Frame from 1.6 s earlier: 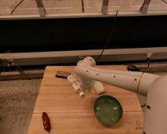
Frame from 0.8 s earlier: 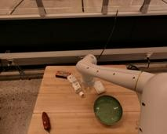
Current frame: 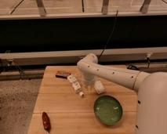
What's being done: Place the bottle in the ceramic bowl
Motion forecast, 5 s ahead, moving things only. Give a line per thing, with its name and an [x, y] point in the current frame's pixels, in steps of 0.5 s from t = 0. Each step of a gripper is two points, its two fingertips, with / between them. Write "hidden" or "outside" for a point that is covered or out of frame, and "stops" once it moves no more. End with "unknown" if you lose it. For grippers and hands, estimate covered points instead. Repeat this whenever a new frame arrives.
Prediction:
clear plastic bottle with white cap: [76, 85] [76, 85] [76, 85] [76, 84] [76, 84] [76, 83] [77, 83] [76, 82] [75, 81] [74, 80] [73, 80]
robot's right gripper: [95, 88]/[81, 90] [98, 87]/[82, 90] [93, 87]/[76, 90] [91, 86]/[75, 91] [90, 86]/[74, 90] [88, 85]/[73, 90] [89, 85]/[74, 90] [88, 85]/[74, 90] [86, 86]/[76, 90] [82, 86]/[81, 87] [83, 86]/[81, 87]

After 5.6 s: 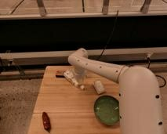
clear plastic bottle with white cap: [73, 80] [73, 80] [73, 80] [73, 80] [72, 80] [72, 80] [75, 79] [78, 80] [82, 81] [86, 83] [88, 84]
robot's right gripper: [85, 80]/[73, 85] [85, 78]/[71, 84] [84, 78]/[71, 84] [82, 78]/[69, 84] [76, 80]/[69, 85] [74, 82]/[73, 83] [76, 81]/[75, 82] [81, 82]/[80, 82] [84, 83]/[83, 84] [88, 85]/[87, 85] [91, 87]/[90, 87]

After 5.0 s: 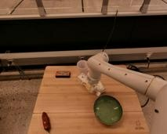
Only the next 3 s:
clear plastic bottle with white cap: [88, 84] [91, 87] [96, 90] [99, 93] [102, 95] [103, 96] [104, 97]
robot's right gripper: [91, 87]/[90, 87] [94, 89]/[93, 90] [97, 92]/[97, 93] [102, 95]/[101, 96] [104, 98]/[103, 98] [107, 97]/[102, 101] [110, 97]/[103, 103]

